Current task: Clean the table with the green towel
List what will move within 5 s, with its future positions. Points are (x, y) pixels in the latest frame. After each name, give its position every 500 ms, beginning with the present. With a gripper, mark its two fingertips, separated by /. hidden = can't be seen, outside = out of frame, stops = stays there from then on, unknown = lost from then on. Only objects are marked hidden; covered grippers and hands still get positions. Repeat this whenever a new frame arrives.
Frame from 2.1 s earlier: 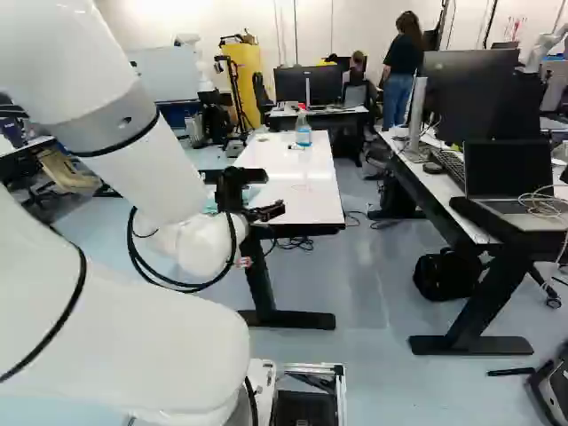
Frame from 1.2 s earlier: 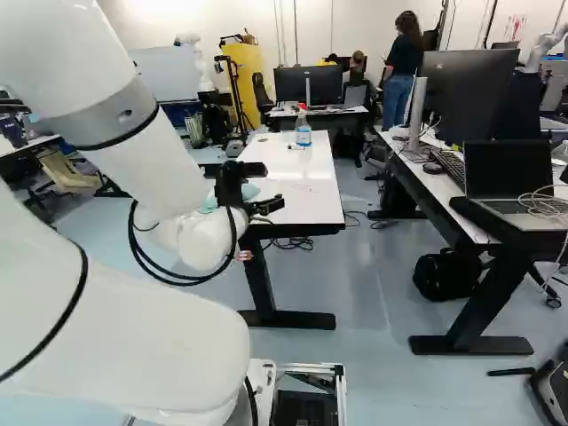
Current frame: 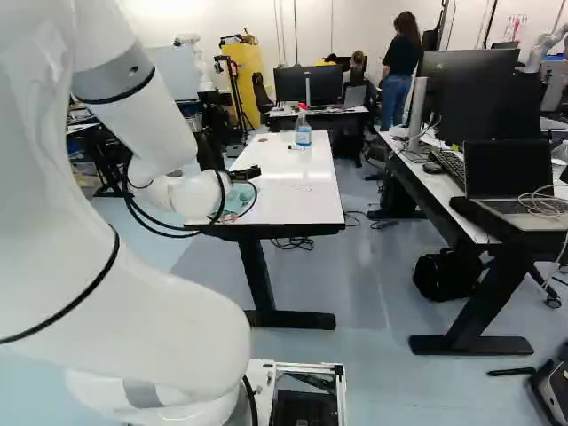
robot's right gripper: (219, 174)/(257, 171) (215, 175)/(252, 171) (214, 177)/(249, 173) (213, 181)/(248, 176) (215, 186)/(248, 181) (216, 181)/(248, 177) (218, 187)/(250, 183) (219, 193)/(250, 189) (227, 194)/(244, 191) (234, 193)/(237, 192) (239, 184)/(242, 184)

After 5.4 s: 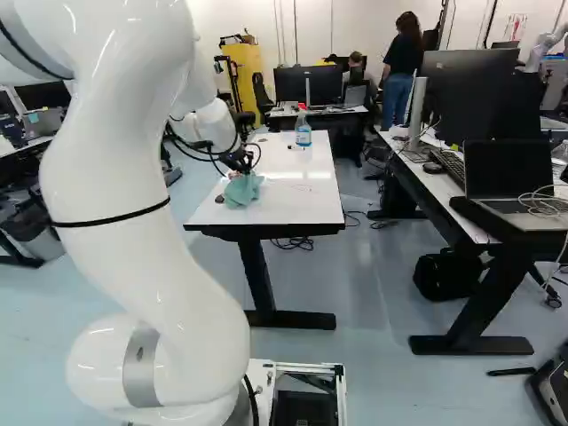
green towel: (242, 190) (256, 180) (267, 181) (274, 178) (270, 172) (268, 175) (265, 178) (263, 180) (263, 181) (265, 181) (273, 181)
robot's right gripper: (248, 175)/(251, 175) (261, 166)/(263, 166) (273, 165)/(275, 165) (280, 162)/(282, 162) (275, 158)/(277, 158) (270, 160)/(272, 160) (270, 167)/(272, 167) (271, 173)/(273, 173) (271, 177)/(273, 177) (272, 177)/(274, 177) (282, 177)/(284, 177)

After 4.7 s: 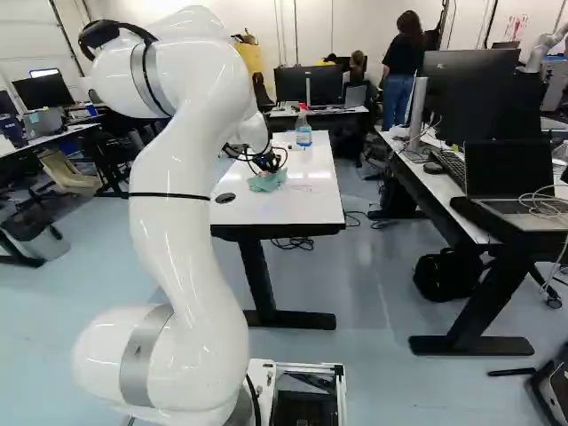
green towel: (267, 181) (277, 181) (289, 182) (299, 184) (304, 187) (302, 192) (292, 191) (281, 190) (271, 187) (267, 185) (267, 183)
robot's right gripper: (276, 177)/(278, 177) (286, 178)/(288, 178) (297, 179)/(299, 179) (308, 181)/(310, 181) (313, 185)/(316, 185) (311, 190)/(313, 190) (299, 188)/(301, 188) (288, 185)/(290, 185) (277, 183)/(280, 183) (270, 179)/(272, 179) (270, 174)/(273, 174)

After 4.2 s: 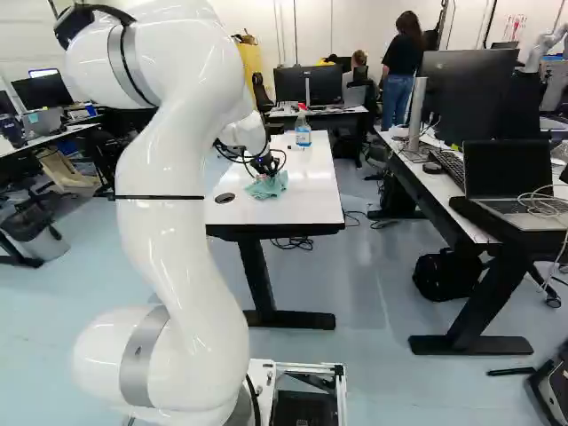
green towel: (267, 186) (267, 184) (267, 182) (267, 181) (265, 183) (263, 185) (261, 190) (260, 195) (260, 197) (262, 193) (266, 187)
robot's right gripper: (274, 181)/(276, 181) (269, 177)/(271, 177) (273, 174)/(275, 174) (275, 173)/(277, 173) (273, 170)/(275, 170) (270, 170)/(273, 170) (268, 176)/(271, 176) (267, 181)/(270, 181) (267, 183)/(270, 183) (267, 182)/(270, 182) (274, 173)/(276, 173)

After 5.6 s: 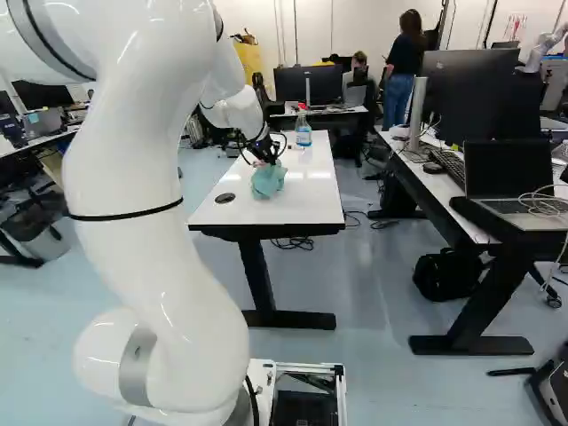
green towel: (268, 180) (265, 176) (263, 180) (263, 181) (263, 183) (263, 184) (263, 184) (262, 183) (259, 182) (254, 184) (250, 189)
robot's right gripper: (274, 166)/(277, 166) (271, 163)/(273, 162) (270, 168)/(272, 168) (270, 175)/(273, 175) (270, 176)/(273, 176) (270, 178)/(272, 178) (270, 181)/(272, 180) (271, 178)/(273, 178) (269, 174)/(271, 174) (260, 178)/(263, 177) (257, 183)/(259, 183)

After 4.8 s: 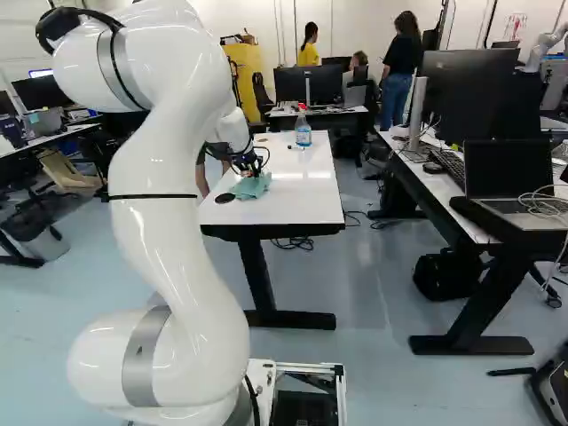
green towel: (250, 186) (250, 192) (259, 193) (263, 193) (267, 193) (271, 197) (275, 202) (276, 204) (289, 204) (300, 203) (311, 199)
robot's right gripper: (258, 181)/(260, 180) (259, 186)/(261, 185) (269, 188)/(271, 188) (275, 188)/(278, 188) (275, 181)/(278, 181) (279, 186)/(282, 186) (285, 191)/(287, 192) (285, 191)/(288, 192) (297, 191)/(300, 192) (311, 191)/(314, 192) (320, 188)/(323, 188)

